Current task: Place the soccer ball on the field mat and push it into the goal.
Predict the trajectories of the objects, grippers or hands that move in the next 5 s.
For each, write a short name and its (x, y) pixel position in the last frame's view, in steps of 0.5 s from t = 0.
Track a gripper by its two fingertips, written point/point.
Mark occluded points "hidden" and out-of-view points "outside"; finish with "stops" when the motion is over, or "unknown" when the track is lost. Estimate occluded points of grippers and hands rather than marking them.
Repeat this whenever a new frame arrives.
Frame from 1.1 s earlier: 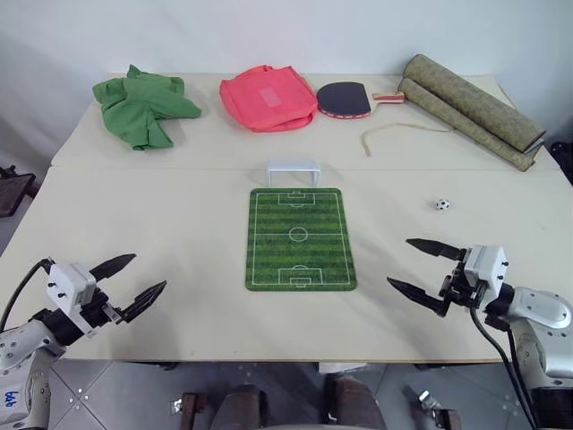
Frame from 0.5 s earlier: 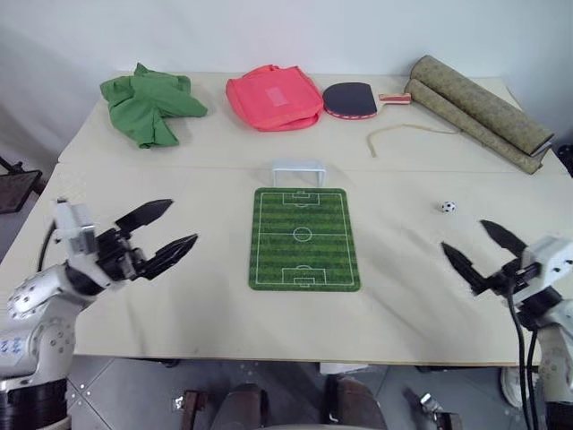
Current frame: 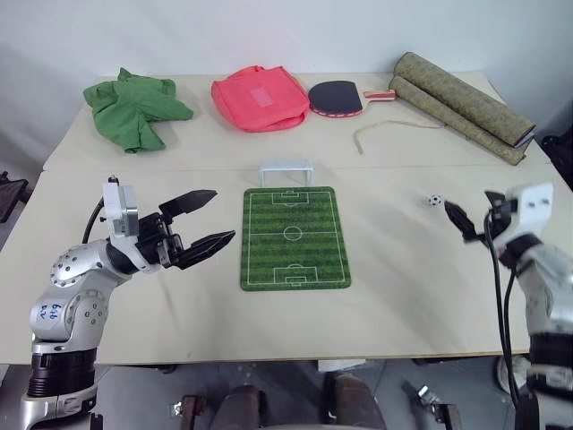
small soccer ball: (435, 201) hidden hidden (307, 262) (286, 275) (288, 272) (286, 277) (287, 276) (287, 276) (287, 276) hidden
left gripper: (217, 192)/(235, 232) (222, 201)/(240, 238) (218, 204)/(236, 242) (200, 253)/(209, 297) (205, 272)/(210, 320) (204, 270)/(210, 318) (200, 270)/(206, 317) (184, 271)/(193, 315) (180, 270)/(190, 316) (185, 263)/(196, 307) (184, 249)/(204, 285)
right gripper: (444, 202)/(485, 192) (426, 193)/(450, 190) (423, 191)/(433, 188) (299, 270)/(295, 254) (276, 284)/(274, 270) (279, 280)/(277, 261) (283, 292)/(280, 250) (290, 316)/(286, 277) (291, 327)/(292, 324) (270, 297)/(271, 293) (288, 252)/(288, 248)

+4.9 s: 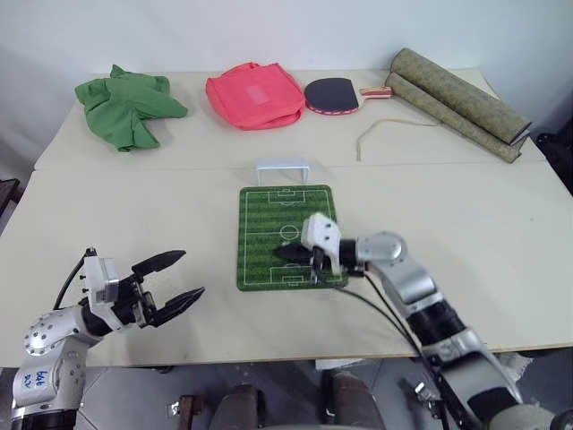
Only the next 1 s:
left gripper: (186, 252)/(205, 288) (175, 240)/(198, 272) (164, 228)/(192, 255)
right gripper: (274, 254)/(274, 250) (342, 247)/(346, 241) (410, 241)/(417, 233)

